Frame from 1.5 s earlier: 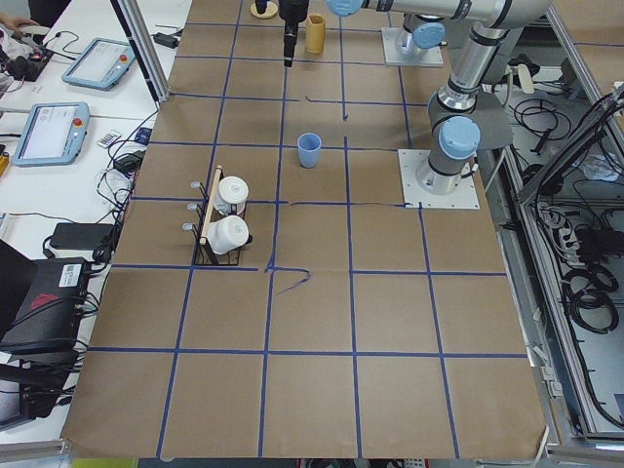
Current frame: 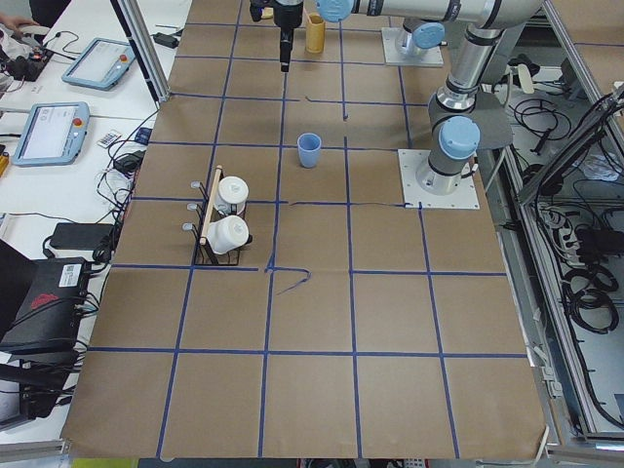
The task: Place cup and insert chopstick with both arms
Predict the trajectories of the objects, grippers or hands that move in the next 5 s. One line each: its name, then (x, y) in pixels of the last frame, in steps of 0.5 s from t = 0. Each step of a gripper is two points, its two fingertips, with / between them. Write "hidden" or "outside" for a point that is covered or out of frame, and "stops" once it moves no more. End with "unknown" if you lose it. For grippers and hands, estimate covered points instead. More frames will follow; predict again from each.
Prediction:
blue plastic cup: (309, 150) (309, 150) (309, 150) (309, 150) (309, 150) (309, 150) (309, 150) (309, 149) (311, 128) (312, 107) (316, 100)
robot's left gripper: (285, 73)/(287, 55) (285, 72)/(286, 53) (285, 73)/(287, 55) (289, 107)/(291, 87) (294, 147)/(297, 127) (303, 161)/(305, 140) (307, 163)/(309, 148) (309, 156)/(309, 155) (309, 141)/(309, 140) (313, 112)/(313, 111) (322, 93)/(322, 92)

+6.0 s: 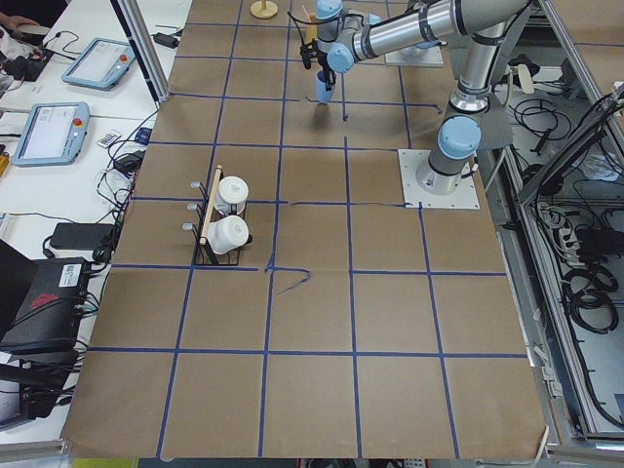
robot's left gripper: (328, 92)/(327, 91) (329, 94)/(329, 93) (322, 91)/(318, 78) (290, 73)/(288, 54) (282, 73)/(285, 54) (284, 77)/(290, 58) (284, 78)/(290, 59) (284, 81)/(290, 63) (283, 82)/(289, 64) (284, 80)/(290, 62) (287, 78)/(291, 59)
robot's right gripper: outside outside outside (305, 8)/(295, 4) (306, 10)/(299, 7) (305, 12)/(299, 9) (303, 11)/(301, 10) (301, 1)/(300, 1) outside outside (287, 4)/(287, 3)

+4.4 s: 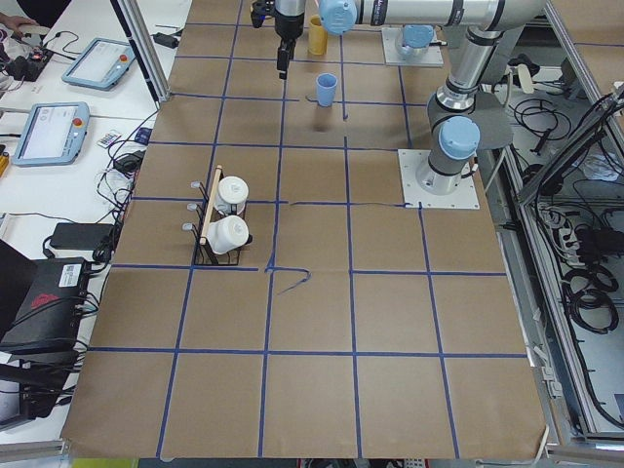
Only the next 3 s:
pink chopstick: hidden hidden hidden (316, 63) (316, 70) (317, 77) (317, 77)
robot's left gripper: (284, 81)/(289, 62) (287, 78)/(291, 59) (289, 76)/(291, 57) (289, 76)/(291, 56) (292, 76)/(293, 56) stops
robot's right gripper: outside outside (298, 35)/(298, 34) (303, 41)/(302, 40) (303, 39)/(299, 35) (302, 12)/outside outside

